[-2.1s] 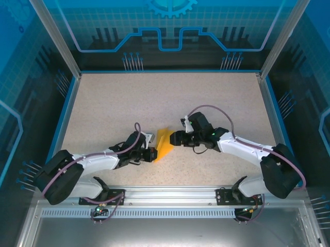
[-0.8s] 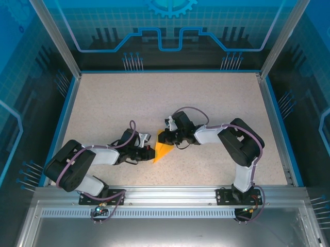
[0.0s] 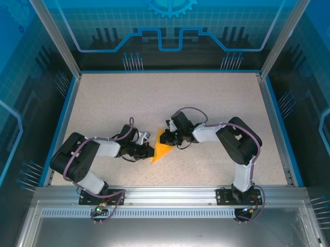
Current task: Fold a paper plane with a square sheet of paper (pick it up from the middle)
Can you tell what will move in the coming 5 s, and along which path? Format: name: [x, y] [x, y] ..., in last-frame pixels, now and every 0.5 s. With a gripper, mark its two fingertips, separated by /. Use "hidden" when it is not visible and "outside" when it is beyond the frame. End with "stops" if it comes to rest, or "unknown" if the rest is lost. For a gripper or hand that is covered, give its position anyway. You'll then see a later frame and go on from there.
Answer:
robot's left gripper: [156, 155]/[156, 155] [156, 155]/[156, 155] [156, 155]/[156, 155] [156, 155]/[156, 155] [156, 155]/[157, 154] [155, 156]/[155, 156] [155, 158]/[155, 158] [153, 159]/[154, 159] [154, 161]/[154, 160] [146, 168]/[148, 168] [156, 150]/[158, 150]

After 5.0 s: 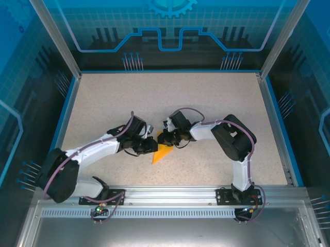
robot's left gripper: [156, 150]/[158, 150] [157, 156]/[159, 156] [154, 161]/[155, 160] [152, 159]/[154, 158] [156, 160]/[158, 159] [152, 164]/[153, 163] [156, 150]/[158, 150] [157, 154]/[157, 154] stops
robot's right gripper: [158, 144]/[159, 144] [158, 144]/[159, 144] [158, 144]/[159, 144] [157, 144]/[158, 144] [157, 144]/[158, 144] [156, 144]/[157, 144] [156, 144]/[157, 144] [156, 143]/[157, 144] [160, 139]/[162, 139] [159, 144]/[160, 144] [163, 138]/[164, 138]

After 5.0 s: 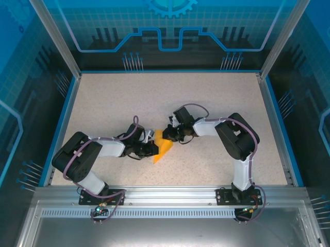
orange folded paper: [162, 144] [163, 144] [163, 143] [162, 143] [161, 143] [161, 143] [161, 143] [161, 143] [161, 143] [169, 140] [191, 138]
robot's left gripper: [159, 153]/[159, 153] [159, 153]/[159, 153] [159, 153]/[159, 153] [155, 152]/[158, 152] [155, 149]/[158, 148] [154, 148]/[157, 148] [153, 149]/[156, 149] [153, 150]/[156, 149] [153, 150]/[156, 150] [150, 144]/[153, 144] [133, 141]/[138, 140]
robot's right gripper: [163, 138]/[164, 138] [168, 130]/[169, 131] [172, 123]/[174, 123] [171, 136]/[175, 137] [171, 146]/[178, 149] [168, 145]/[175, 148] [164, 145]/[171, 148] [160, 144]/[167, 147] [158, 142]/[161, 144] [166, 138]/[166, 138] [191, 134]/[191, 134]

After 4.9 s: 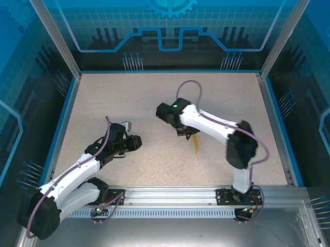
orange folded paper: [194, 136] [177, 142] [170, 145] stops
robot's left gripper: [136, 141]/[140, 140] [128, 142]/[134, 141] [129, 146]/[137, 143] [131, 146]/[138, 144] [135, 148]/[143, 146] [144, 148]/[151, 144] [148, 150]/[154, 146] [154, 149]/[161, 146] [164, 147]/[171, 144] [169, 146]/[169, 145] [170, 144]/[170, 144]
robot's right gripper: [194, 130]/[194, 130] [166, 147]/[172, 145] [158, 147]/[169, 145] [155, 144]/[168, 142] [160, 140]/[169, 140] [171, 149]/[174, 149] [173, 148]/[175, 149] [178, 151]/[181, 151] [178, 151]/[181, 151] [178, 150]/[181, 150] [179, 144]/[187, 143]

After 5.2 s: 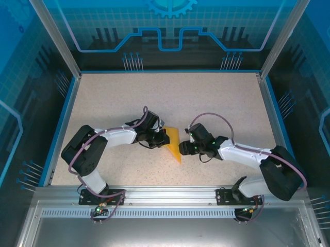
robot's left gripper: [169, 144]/[170, 144] [169, 144]/[169, 144] [169, 145]/[169, 145] [169, 144]/[169, 144] [169, 145]/[169, 145] [167, 146]/[171, 144] [155, 136]/[165, 132] [153, 141]/[160, 138] [162, 142]/[165, 140] [167, 144]/[170, 142] [167, 146]/[171, 144]
robot's right gripper: [181, 148]/[190, 146] [174, 155]/[181, 149] [175, 158]/[182, 152] [170, 158]/[176, 152] [173, 156]/[177, 152] [174, 154]/[174, 153] [170, 155]/[170, 155] [169, 154]/[170, 154] stops

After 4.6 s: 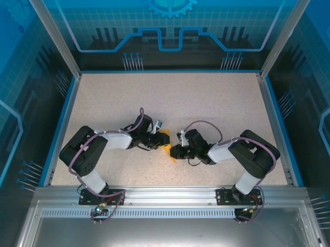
robot's right gripper: [169, 153]/[170, 153] [169, 153]/[170, 153] [171, 153]/[172, 153] [172, 156]/[172, 156] [172, 159]/[173, 159] [171, 159]/[173, 159] [171, 157]/[171, 157] [169, 160]/[169, 160] [171, 163]/[173, 163] [167, 153]/[167, 153] [167, 157]/[168, 158]

